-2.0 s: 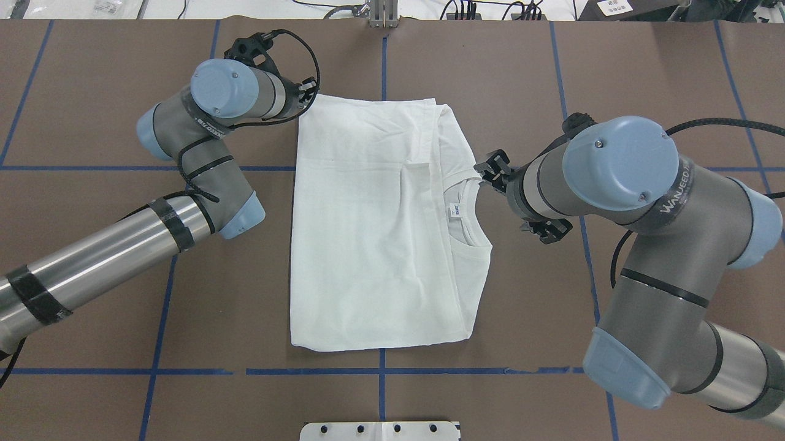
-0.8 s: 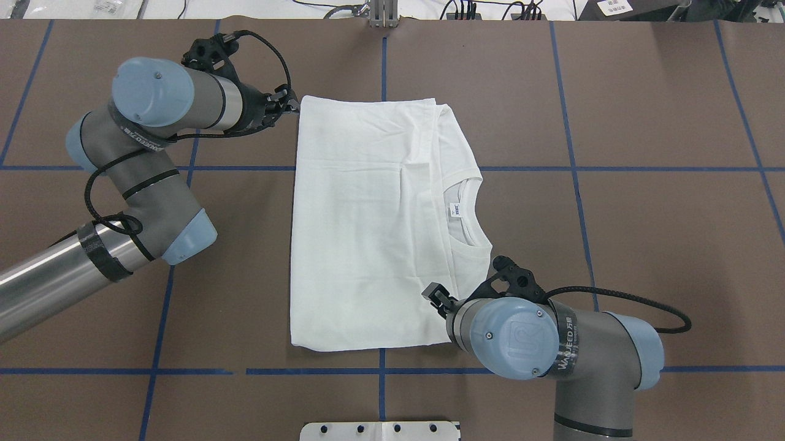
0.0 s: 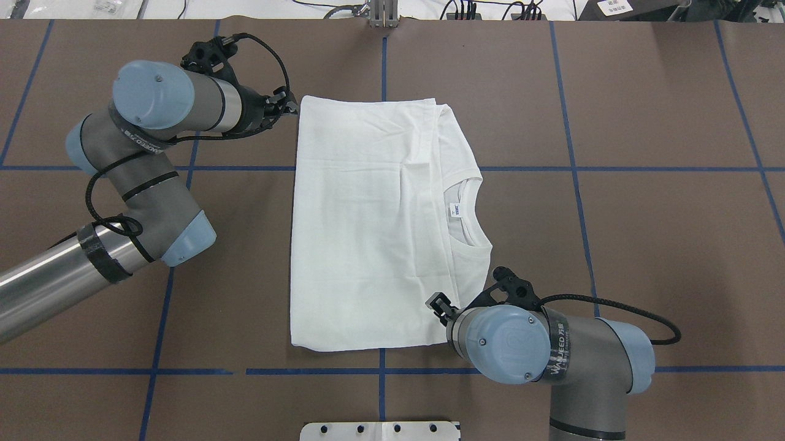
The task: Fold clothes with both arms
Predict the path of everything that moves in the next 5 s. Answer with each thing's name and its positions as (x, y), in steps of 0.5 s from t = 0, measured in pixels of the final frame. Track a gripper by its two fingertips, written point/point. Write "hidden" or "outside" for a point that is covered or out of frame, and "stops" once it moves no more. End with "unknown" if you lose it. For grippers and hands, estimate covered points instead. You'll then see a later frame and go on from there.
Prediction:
white T-shirt: (385, 225) (385, 225) (385, 225) (386, 230) (386, 238) (389, 242) (389, 243) (389, 243) (391, 245) (394, 255) (396, 253)
robot's left gripper: (272, 123)/(295, 111) (268, 126)/(291, 115) (266, 127)/(290, 116) (267, 127)/(290, 115) (284, 163)/(308, 149) (297, 280)/(323, 263) (291, 354)/(318, 336) (285, 367)/(311, 349) (292, 367)/(308, 356) (304, 358)/(304, 358) (309, 373)/(310, 373)
robot's right gripper: (441, 312)/(474, 345) (443, 311)/(471, 344) (446, 317)/(466, 340) (451, 331)/(452, 333) (448, 348)/(449, 350) (454, 351)/(455, 353) (455, 351)/(457, 353) (458, 352)/(459, 353) (456, 352)/(458, 354) (457, 359)/(459, 360) (464, 381)/(466, 383)

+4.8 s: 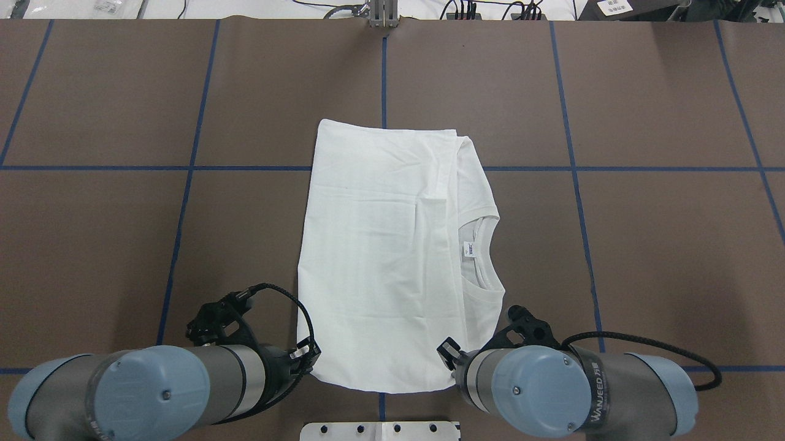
white T-shirt: (396, 260) (397, 246) (397, 232) (397, 218) (398, 208) stops
robot's left gripper: (307, 363)/(308, 363) (317, 362)/(317, 362) (314, 239)/(314, 239) (313, 171)/(314, 171) (316, 135)/(318, 134) (283, 106)/(305, 97) (236, 118)/(260, 116) (124, 121)/(152, 129) outside/(25, 126) outside outside
robot's right gripper: (458, 371)/(460, 373) (472, 365)/(474, 367) (459, 250)/(461, 252) (455, 188)/(456, 189) (452, 148)/(458, 152) (492, 88)/(523, 105) (590, 90)/(635, 102) (722, 127)/(770, 129) outside outside outside

